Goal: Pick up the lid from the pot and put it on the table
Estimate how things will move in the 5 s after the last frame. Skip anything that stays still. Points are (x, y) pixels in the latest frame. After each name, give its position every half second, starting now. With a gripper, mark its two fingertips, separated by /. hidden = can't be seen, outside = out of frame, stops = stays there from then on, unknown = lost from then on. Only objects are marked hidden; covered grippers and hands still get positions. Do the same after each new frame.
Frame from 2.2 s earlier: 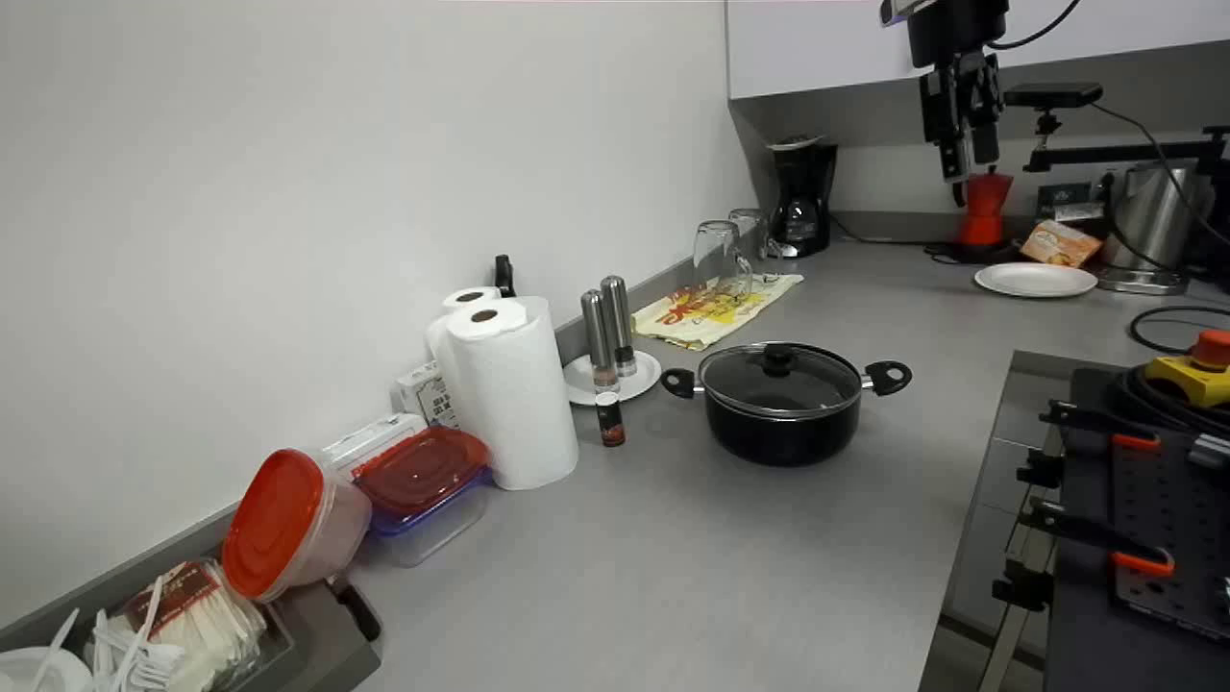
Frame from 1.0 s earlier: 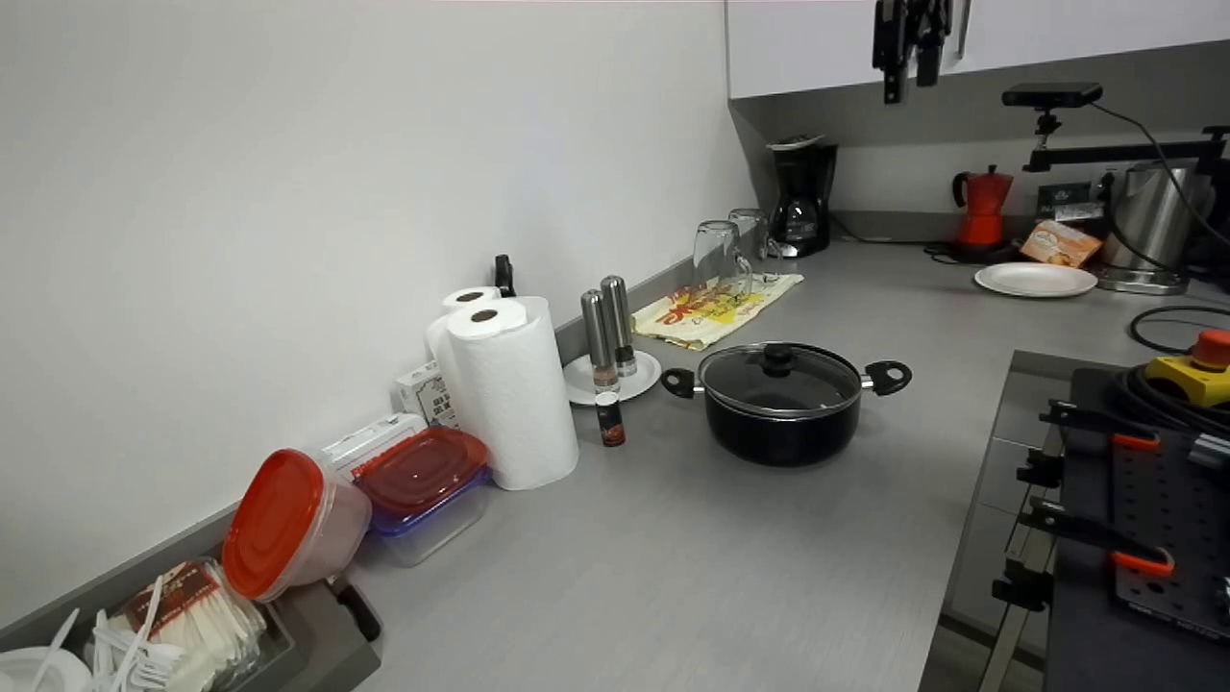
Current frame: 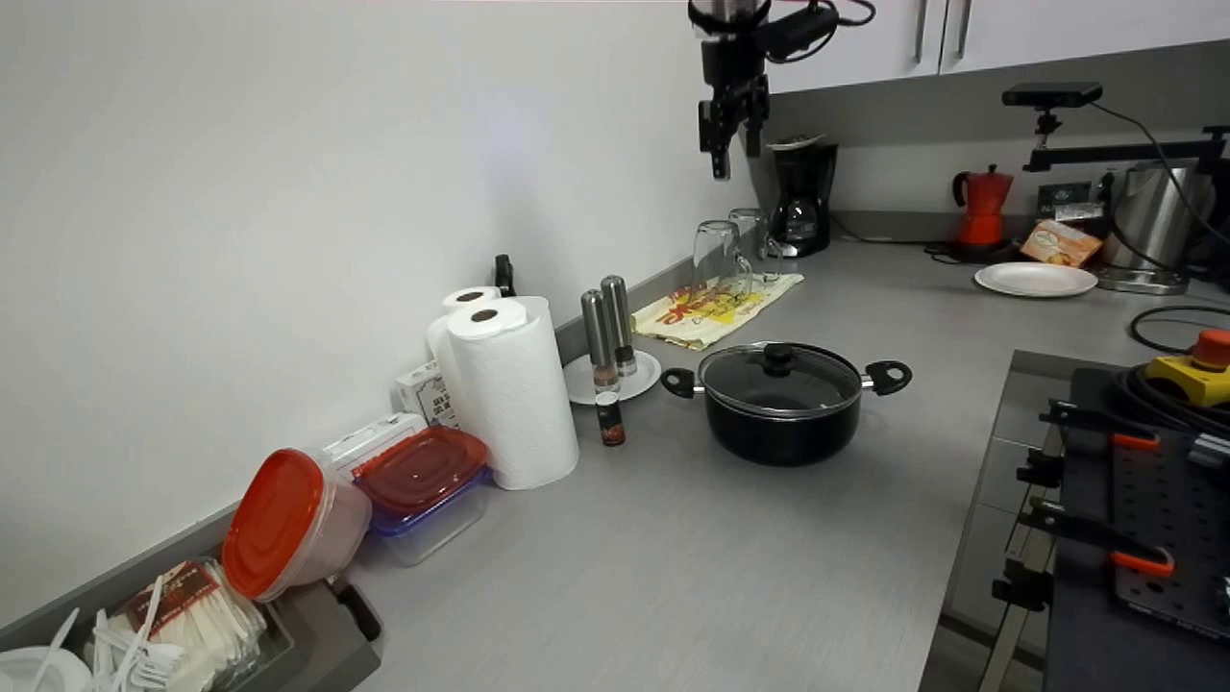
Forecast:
gripper: (753, 157)/(723, 180) (785, 247)/(760, 274) (808, 302)/(785, 332) (794, 326)/(766, 352) (795, 338)/(768, 366) (797, 331)/(768, 358) (798, 326)/(768, 353) (798, 332)/(767, 359) (799, 335)/(768, 362) (798, 342)/(771, 366) (792, 348)/(775, 362)

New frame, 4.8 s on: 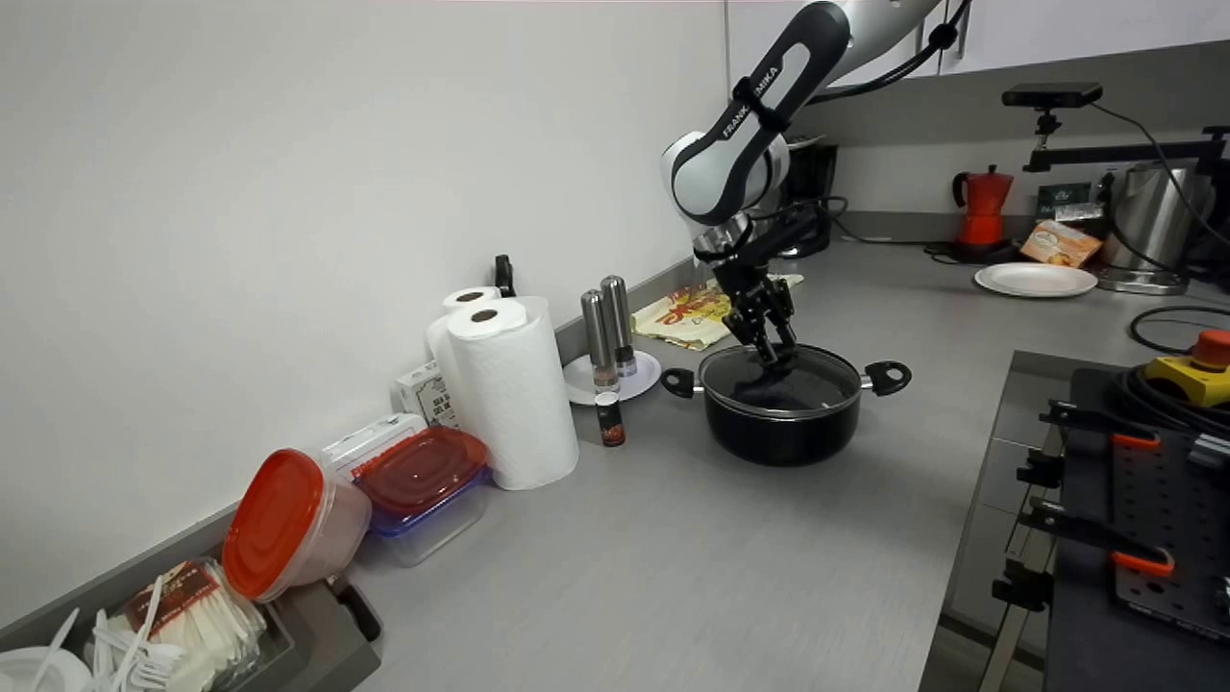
glass pot lid with black knob: (778, 379) (772, 357) (765, 334) (691, 282) (616, 230) (553, 258) (587, 388) (615, 474) (621, 525) (629, 561) (644, 592)
gripper: (792, 347)/(775, 362) (791, 347)/(775, 362) (781, 306)/(764, 320) (744, 219)/(729, 235) (652, 154)/(641, 175) (570, 202)/(562, 229) (592, 334)/(590, 363) (631, 451)/(635, 484) (634, 498)/(638, 534) (621, 497)/(618, 533) (650, 544)/(648, 581)

